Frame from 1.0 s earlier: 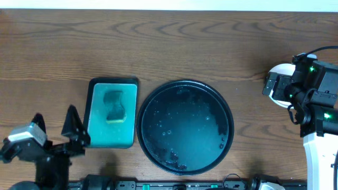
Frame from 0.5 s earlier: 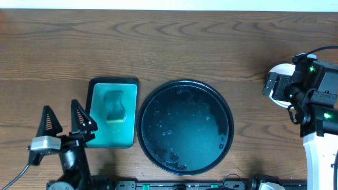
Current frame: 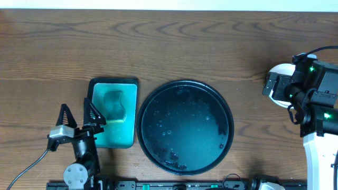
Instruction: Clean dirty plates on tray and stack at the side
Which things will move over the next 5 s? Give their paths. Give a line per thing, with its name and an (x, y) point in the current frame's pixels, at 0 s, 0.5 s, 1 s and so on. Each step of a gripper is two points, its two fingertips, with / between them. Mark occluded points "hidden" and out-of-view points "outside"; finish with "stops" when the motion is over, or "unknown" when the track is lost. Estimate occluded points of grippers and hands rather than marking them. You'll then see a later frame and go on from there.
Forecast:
robot's left gripper: (64, 105)/(84, 99) (78, 113)/(95, 105) stops
robot's right gripper: (267, 76)/(297, 81) (267, 76)/(297, 81) (267, 76)/(297, 81) (267, 76)/(297, 81) (259, 83)/(292, 84) (246, 99)/(277, 96) (246, 104)/(276, 100) (238, 109)/(263, 108) stops

